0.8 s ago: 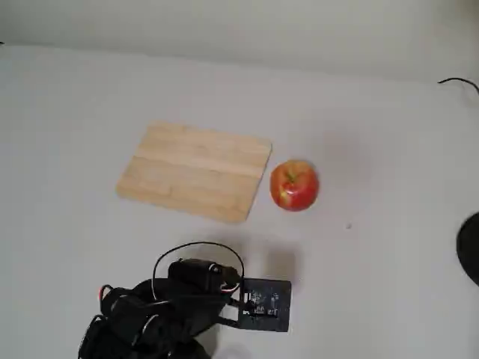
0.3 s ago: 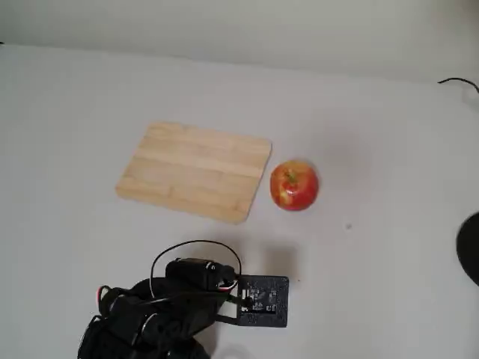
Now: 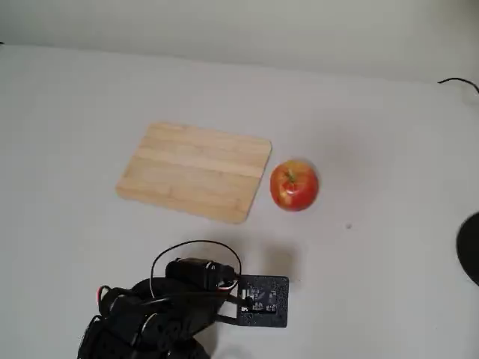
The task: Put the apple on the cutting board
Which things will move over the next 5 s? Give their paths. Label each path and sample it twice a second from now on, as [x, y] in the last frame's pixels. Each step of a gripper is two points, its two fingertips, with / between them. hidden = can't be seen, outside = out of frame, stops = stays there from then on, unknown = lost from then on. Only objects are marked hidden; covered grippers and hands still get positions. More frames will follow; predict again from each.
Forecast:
red apple: [294, 185] [294, 185] [294, 185] [294, 185] [294, 185] [292, 183] [270, 168] [205, 146] [178, 158] [175, 154] [175, 153]
black robot gripper: [228, 274]/[225, 271] [231, 270]/[228, 266] [217, 180]/[208, 179] [298, 162]/[257, 155] [304, 177]/[266, 167] [307, 187]/[270, 175] [284, 170]/[247, 161] [216, 142]/[181, 144] [188, 154]/[154, 161] [185, 137]/[153, 142] [183, 103]/[162, 104]

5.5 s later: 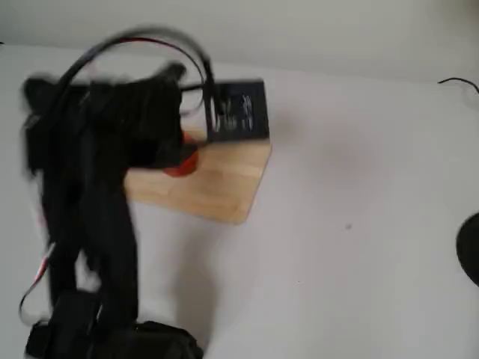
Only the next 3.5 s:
black robot gripper: [181, 68]/[171, 65] [187, 224]/[180, 220] [221, 268]/[217, 264] [225, 271]/[222, 268] stops

